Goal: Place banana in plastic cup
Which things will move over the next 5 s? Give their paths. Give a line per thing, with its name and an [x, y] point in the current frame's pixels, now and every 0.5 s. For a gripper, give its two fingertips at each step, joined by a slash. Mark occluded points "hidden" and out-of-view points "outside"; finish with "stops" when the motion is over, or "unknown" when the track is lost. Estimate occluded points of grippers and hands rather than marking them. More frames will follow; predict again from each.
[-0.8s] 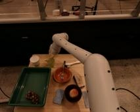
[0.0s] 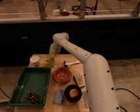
yellow banana: [49, 59] [49, 59] [50, 60] [50, 60] [48, 60] [48, 60] [48, 61] [49, 62] stops
robot's right gripper: [51, 58]/[50, 57] [51, 58]/[50, 57] [51, 59]/[50, 57] [51, 59]/[50, 57] [49, 58]/[49, 58] [50, 61]/[48, 57] [53, 64]/[47, 54] [53, 64]/[47, 54] [55, 64]/[48, 53] [56, 63]/[49, 52] [56, 63]/[49, 52]

